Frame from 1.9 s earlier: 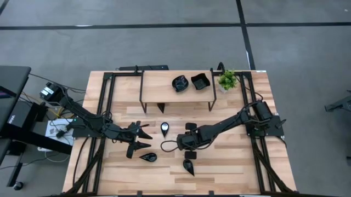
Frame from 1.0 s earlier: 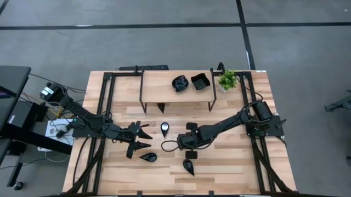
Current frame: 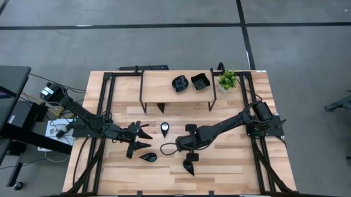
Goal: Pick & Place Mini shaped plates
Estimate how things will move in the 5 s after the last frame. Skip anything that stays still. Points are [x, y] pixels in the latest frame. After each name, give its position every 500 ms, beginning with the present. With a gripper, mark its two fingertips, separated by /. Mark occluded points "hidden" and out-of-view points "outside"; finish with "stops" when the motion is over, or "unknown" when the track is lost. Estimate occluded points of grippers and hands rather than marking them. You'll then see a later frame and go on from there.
black teardrop mini plate: hidden hidden hidden [171, 147] [164, 145] [158, 143] [154, 142] stops
robot's left gripper: [153, 139]/[151, 146] [153, 139]/[151, 146] [154, 137]/[152, 144] [156, 126]/[156, 134] [155, 135]/[154, 143] [154, 135]/[153, 144] [153, 135]/[152, 144] [153, 136]/[152, 144] stops
robot's right gripper: [187, 144]/[187, 144] [181, 145]/[181, 145] [176, 146]/[176, 145] [177, 157]/[177, 157] [165, 159]/[165, 159] [158, 150]/[158, 150] [157, 144]/[157, 144] stops

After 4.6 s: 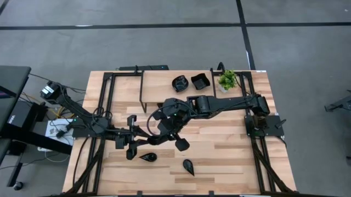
robot's left gripper: [151, 138]/[151, 143] [151, 138]/[151, 143] [151, 139]/[151, 143] [151, 140]/[151, 142] [151, 140]/[151, 142] [151, 140]/[151, 142] [152, 135]/[152, 136] [154, 132]/[154, 132] [144, 141]/[144, 142] [139, 144]/[138, 148] [144, 140]/[142, 145]
robot's right gripper: [158, 144]/[158, 144] [156, 141]/[156, 141] [156, 141]/[156, 141] [156, 141]/[156, 141] [157, 144]/[155, 141] [156, 142]/[154, 139] [163, 133]/[162, 130] [178, 133]/[177, 130] [182, 136]/[181, 133] [178, 139]/[177, 136] [182, 141]/[181, 138]

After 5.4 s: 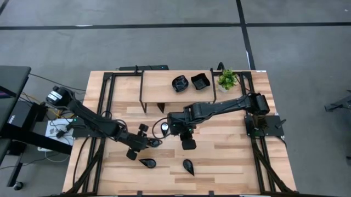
robot's left gripper: [151, 142]/[149, 147] [151, 143]/[149, 148] [143, 138]/[142, 143] [140, 139]/[139, 146] [143, 137]/[142, 145] [147, 139]/[146, 147] [148, 137]/[147, 145] [147, 138]/[146, 146] [148, 137]/[147, 145] stops

